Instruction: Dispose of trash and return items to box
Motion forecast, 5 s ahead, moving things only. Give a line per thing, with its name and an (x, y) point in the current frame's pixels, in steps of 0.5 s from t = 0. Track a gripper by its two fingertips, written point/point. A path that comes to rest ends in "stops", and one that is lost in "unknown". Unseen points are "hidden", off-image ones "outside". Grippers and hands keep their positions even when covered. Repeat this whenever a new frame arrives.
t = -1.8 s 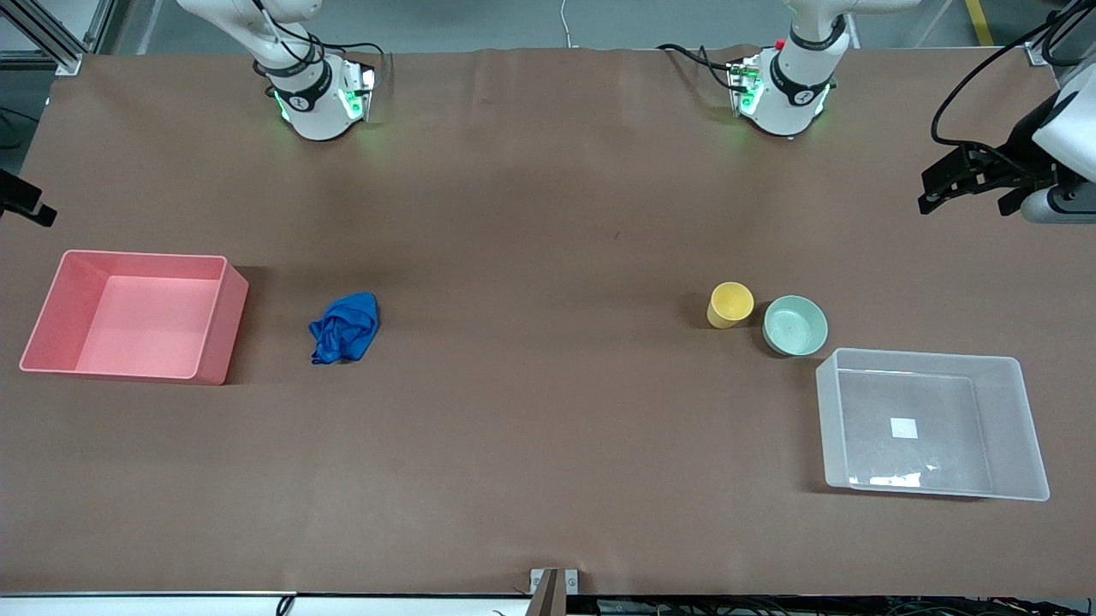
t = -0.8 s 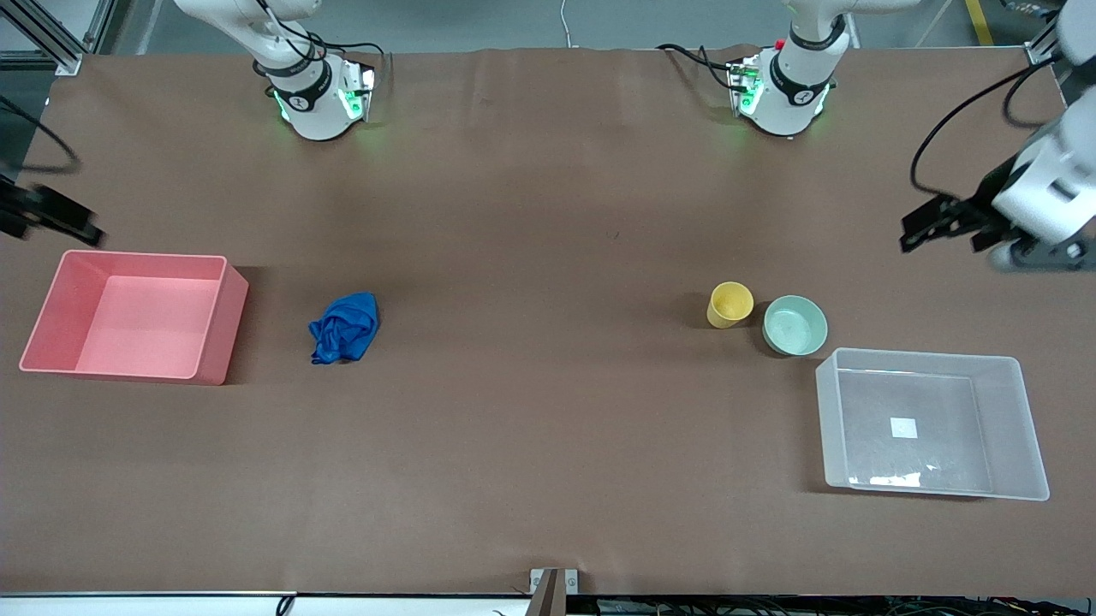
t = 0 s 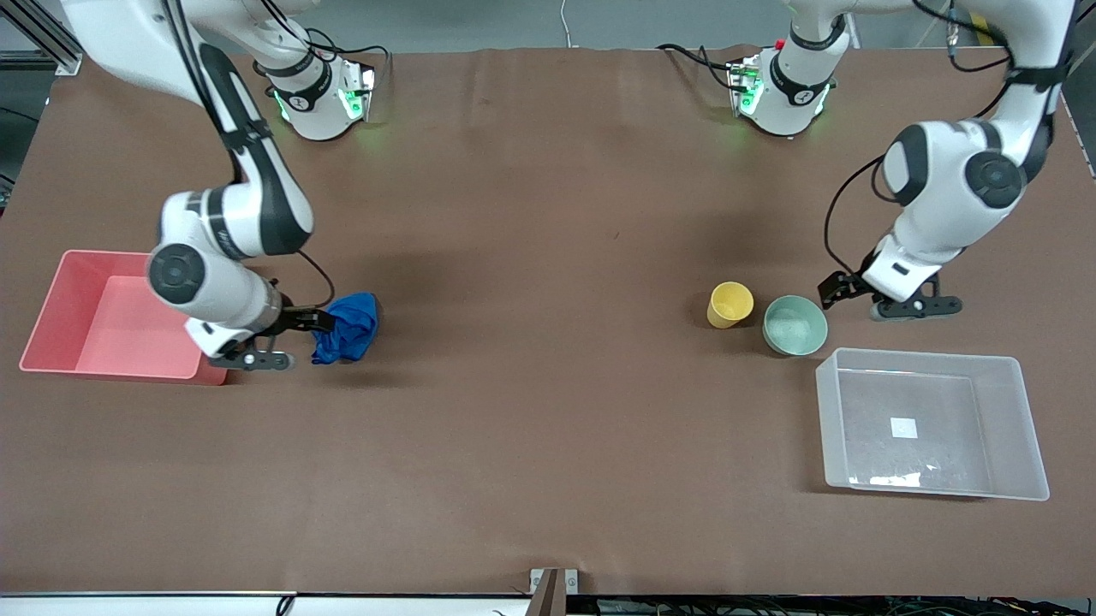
blue crumpled cloth: (344, 327) (344, 327) (344, 327) (330, 327) (246, 325) (133, 310) (152, 315) (171, 319) (177, 321) stops
green bowl: (795, 325) (795, 325) (796, 322) (812, 312) (873, 337) (889, 406) (882, 407) (875, 409) stops
robot's left gripper: (826, 306)/(873, 303) (804, 323)/(844, 319) (811, 325)/(824, 324) (834, 305)/(836, 305) (910, 340)/(913, 340) (920, 414)/(922, 414) (899, 416)/(901, 416) (896, 412)/(903, 412) (925, 409)/(966, 413) (908, 345)/(963, 352) (761, 306)/(807, 316)
robot's right gripper: (278, 327)/(326, 328) (307, 336)/(353, 336) (318, 333)/(358, 332) (326, 335)/(335, 335) (230, 337)/(237, 336) (106, 312)/(113, 311) (135, 320)/(142, 319) (160, 322)/(169, 322) (87, 325)/(132, 324) (25, 302)/(90, 312) outside/(34, 205)

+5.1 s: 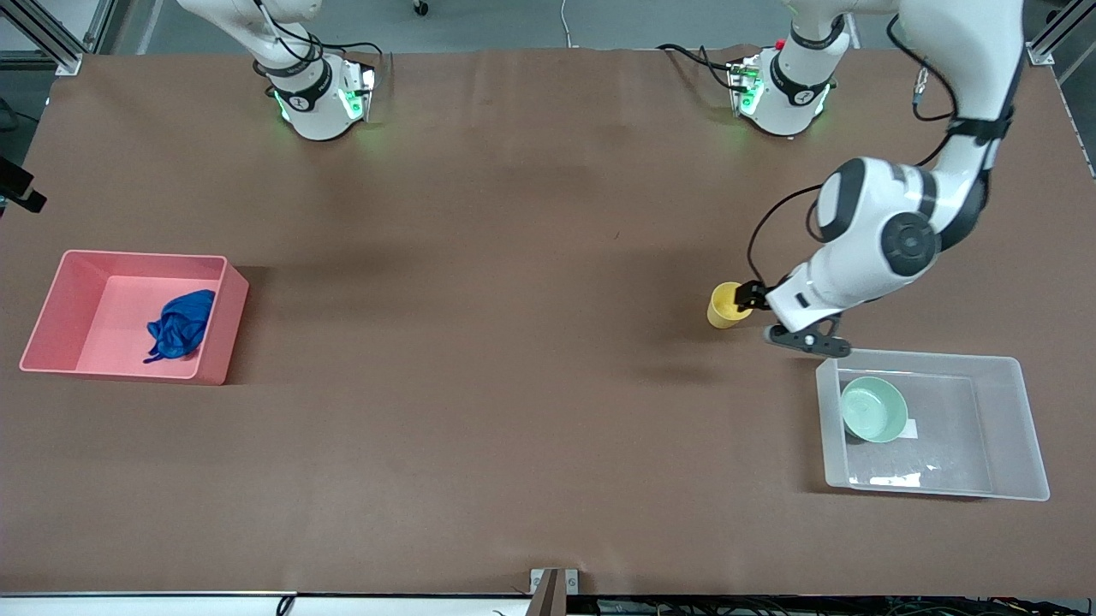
yellow cup: (729, 305) (729, 305) (729, 305) (782, 315) (890, 368) (888, 382) (886, 395) stops
robot's left gripper: (740, 308)/(784, 318) (725, 309)/(762, 319) (741, 309)/(745, 311) (797, 319)/(799, 319) (920, 385)/(921, 386) (915, 398)/(917, 398) (903, 399)/(913, 401) (923, 406)/(973, 415) (981, 329)/(1051, 336) (967, 248)/(1040, 254) (982, 217)/(1060, 223)

